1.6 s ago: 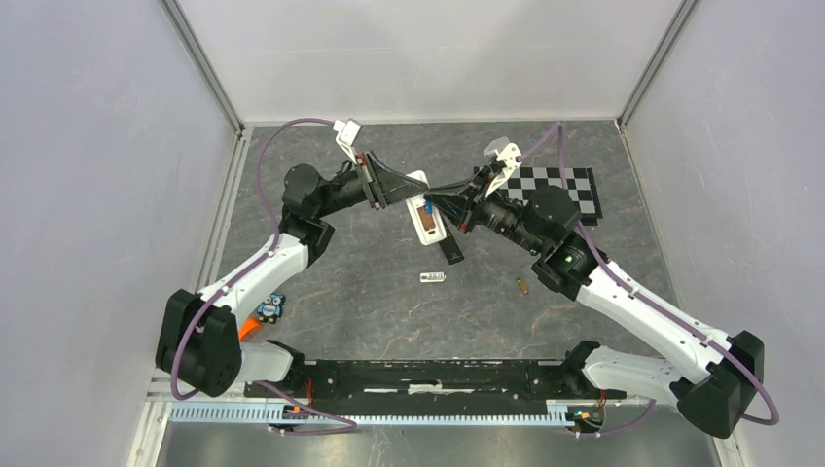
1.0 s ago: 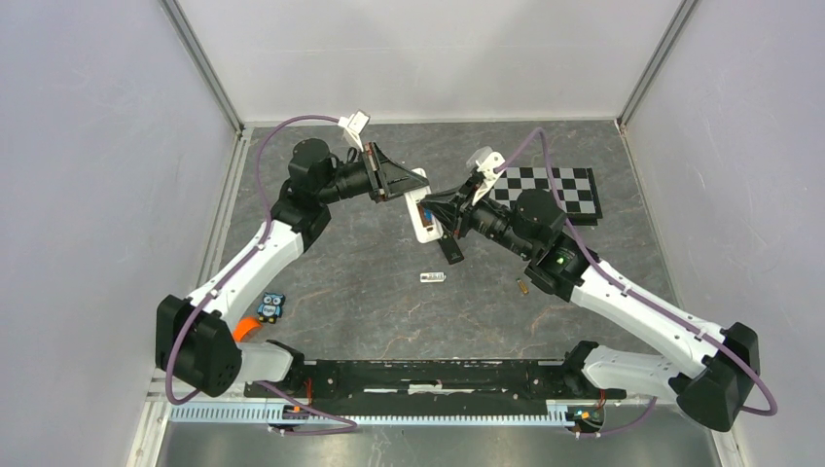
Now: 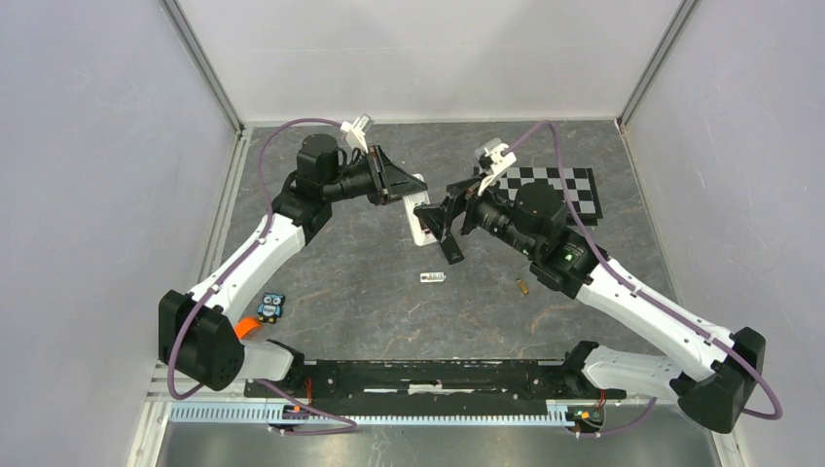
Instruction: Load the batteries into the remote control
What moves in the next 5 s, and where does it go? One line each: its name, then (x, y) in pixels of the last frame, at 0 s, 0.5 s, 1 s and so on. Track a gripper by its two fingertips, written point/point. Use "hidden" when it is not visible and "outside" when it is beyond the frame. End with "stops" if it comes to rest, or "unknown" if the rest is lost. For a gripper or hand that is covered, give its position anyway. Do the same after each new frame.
white remote control: (419, 210) (420, 204) (421, 198) (421, 192) (422, 193) (423, 193) (425, 196) (416, 199) (406, 198) stops
blue battery: (424, 221) (426, 214) (428, 207) (429, 200) (430, 201) (431, 202) (432, 204) (421, 206) (410, 206) stops
robot's left gripper: (424, 189)/(426, 186) (417, 178)/(421, 176) (416, 173)/(419, 170) (417, 172)/(420, 168) (418, 174)/(421, 171) (421, 175)/(424, 171) (421, 174)/(424, 170) (419, 179)/(422, 177) (405, 178)/(408, 178) stops
robot's right gripper: (417, 206)/(446, 186) (436, 202)/(457, 216) (433, 192)/(440, 220) (425, 189)/(430, 218) (423, 184)/(424, 213) (423, 186)/(422, 208) (423, 190)/(422, 206) (450, 188)/(456, 209) (489, 222)/(525, 215) (518, 273)/(535, 267) (517, 284)/(523, 282)

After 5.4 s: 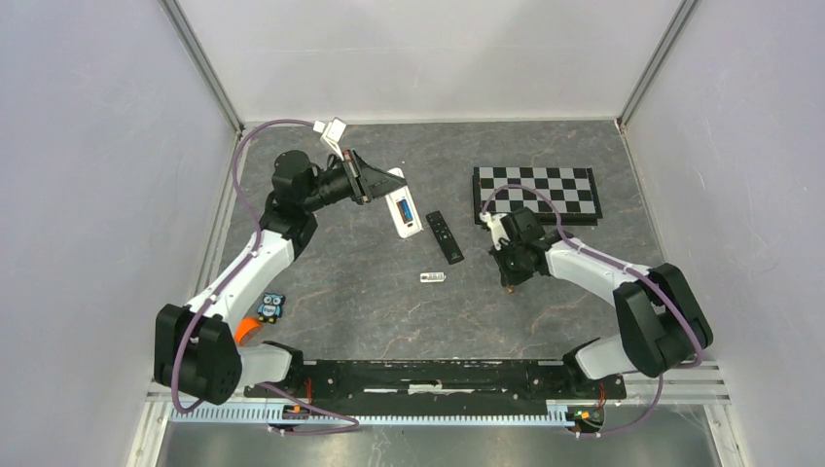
white remote control: (402, 203) (393, 199) (385, 195) (376, 215) (369, 238) (370, 245) (371, 250) (371, 252) (374, 253) (380, 253) (389, 250)
blue battery: (406, 210) (398, 206) (391, 201) (383, 222) (376, 245) (376, 251) (378, 256) (378, 258) (379, 259) (384, 259) (395, 256)
orange battery: (509, 286) hidden (486, 297) (486, 297) (486, 297) (485, 296) (485, 295) (487, 293) (490, 289) (492, 282) (451, 255)
robot's left gripper: (402, 180)/(405, 180) (389, 176)/(392, 175) (384, 172)/(387, 171) (371, 187)/(375, 186) (365, 214)/(369, 213) (365, 223)/(369, 223) (367, 228)/(371, 226) (368, 230)/(372, 229) (368, 230)/(372, 229) (377, 233)/(381, 231) (393, 226)/(397, 225)
robot's right gripper: (504, 282)/(504, 282) (481, 295)/(481, 295) (472, 289)/(481, 274) (457, 266)/(475, 265) (469, 283)/(483, 295) (476, 289)/(485, 302) (484, 286)/(490, 298) (491, 292)/(493, 296) (490, 294)/(492, 297) (494, 282)/(496, 283) (447, 247)/(449, 246)

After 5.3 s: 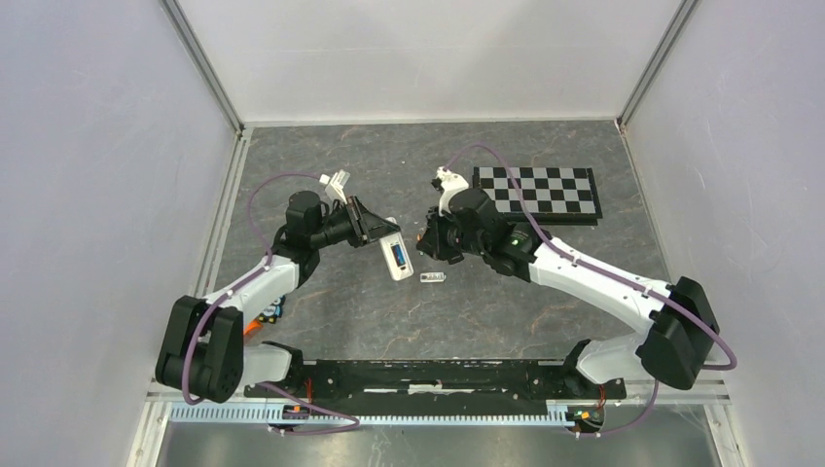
white remote control: (394, 249) (399, 248) (400, 247) (401, 246) (401, 245) (401, 245) (402, 243) (400, 225) (395, 206) stops
blue battery: (400, 255) (404, 256) (405, 255) (406, 254) (406, 253) (406, 253) (407, 250) (405, 227) (401, 206) stops
orange battery: (420, 239) (401, 252) (402, 254) (402, 255) (402, 254) (402, 254) (403, 252) (402, 230) (398, 209) stops
robot's left gripper: (396, 229)/(399, 228) (400, 228)/(402, 226) (401, 227)/(403, 225) (402, 225)/(403, 223) (402, 225)/(403, 222) (402, 224)/(404, 222) (402, 226)/(403, 223) (401, 209)/(400, 204) (391, 181)/(388, 176) stops
robot's right gripper: (419, 245)/(420, 244) (398, 245)/(400, 244) (401, 250)/(402, 249) (399, 250)/(400, 250) (401, 253)/(403, 253) (404, 255)/(406, 254) (397, 256)/(408, 251) (403, 231)/(429, 222) (411, 209)/(435, 207) (404, 203)/(420, 206) (402, 205)/(411, 209)

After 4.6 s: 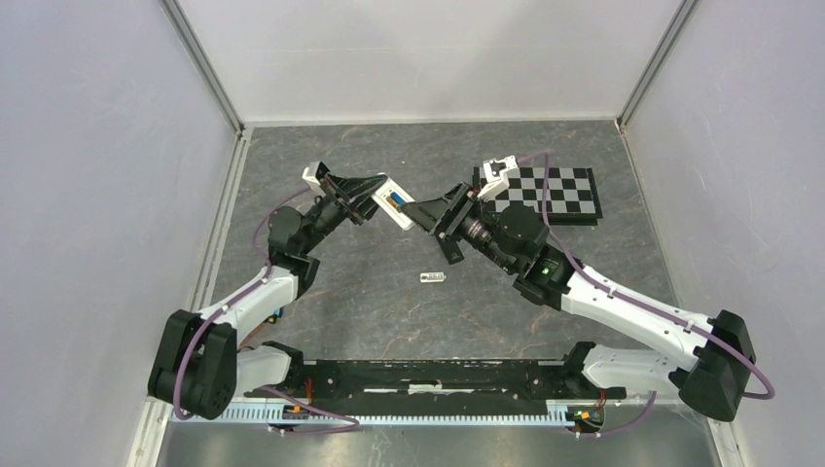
white remote control: (393, 201) (393, 203) (393, 208) (393, 215) (392, 228) (391, 244) (389, 259) (385, 266) (374, 269) stops
blue battery: (400, 201) (400, 202) (400, 210) (400, 219) (399, 232) (397, 247) (396, 261) (391, 266) (381, 269) stops
orange battery: (397, 204) (397, 205) (397, 213) (397, 222) (396, 235) (395, 250) (393, 264) (389, 269) (380, 272) stops
robot's left gripper: (391, 181)/(388, 176) (392, 182)/(388, 177) (390, 184)/(388, 180) (389, 189)/(389, 187) (390, 204)/(392, 203) (386, 236)/(389, 233) (383, 241)/(385, 238) (373, 253)/(380, 242) (353, 265)/(368, 242) (341, 276)/(362, 253) (350, 269)/(372, 250)
robot's right gripper: (402, 205)/(415, 208) (403, 206)/(409, 209) (404, 215)/(409, 219) (402, 220)/(417, 229) (420, 220)/(447, 213) (427, 276)/(442, 254) (443, 289)/(448, 264) (435, 283)/(438, 262) (433, 278)/(434, 269) (433, 279)/(434, 268) (437, 279)/(440, 263)

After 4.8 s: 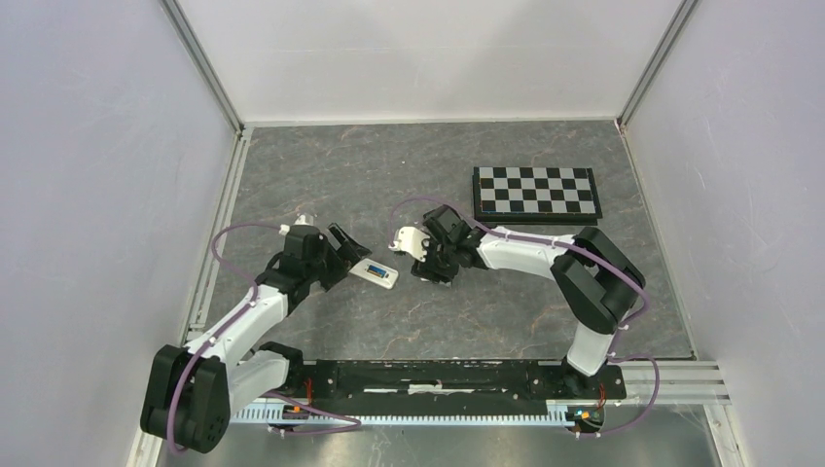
white battery cover: (433, 277) (433, 276) (437, 276) (422, 267) (410, 261) (405, 262) (405, 255) (410, 241) (410, 237) (410, 237) (415, 243)
robot's left gripper: (347, 271)/(368, 251) (355, 267)/(375, 250) (371, 258)/(386, 246) (384, 263)/(397, 252) (396, 262)/(404, 254) (403, 256)/(403, 255) (404, 248)/(404, 248) (407, 235)/(407, 235) (407, 229)/(407, 229) (405, 237)/(407, 229) (348, 246)/(370, 228)
robot's right gripper: (435, 280)/(439, 260) (438, 277)/(439, 271) (442, 278)/(444, 272) (427, 268)/(429, 262) (415, 264)/(417, 258) (408, 265)/(411, 258) (415, 256)/(434, 238) (418, 242)/(431, 247) (416, 234)/(420, 238) (415, 238)/(416, 238) (423, 245)/(424, 245)

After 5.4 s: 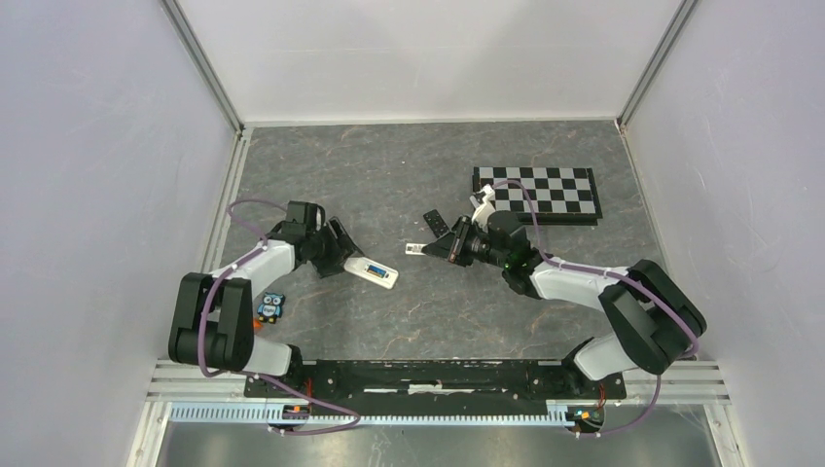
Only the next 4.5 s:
white remote control: (371, 271) (371, 271) (384, 275) stops
orange battery: (376, 273) (376, 273) (392, 275) (393, 276) (393, 276) hidden hidden hidden hidden hidden
white battery cover: (418, 249) (413, 253) (396, 260) (393, 268) stops
robot's left gripper: (344, 268)/(362, 254) (342, 263)/(363, 248) (358, 272)/(370, 261) (356, 280)/(369, 268) stops
robot's right gripper: (424, 250)/(425, 250) (419, 254)/(420, 254) (402, 261)/(403, 261) (400, 268)/(402, 268) stops

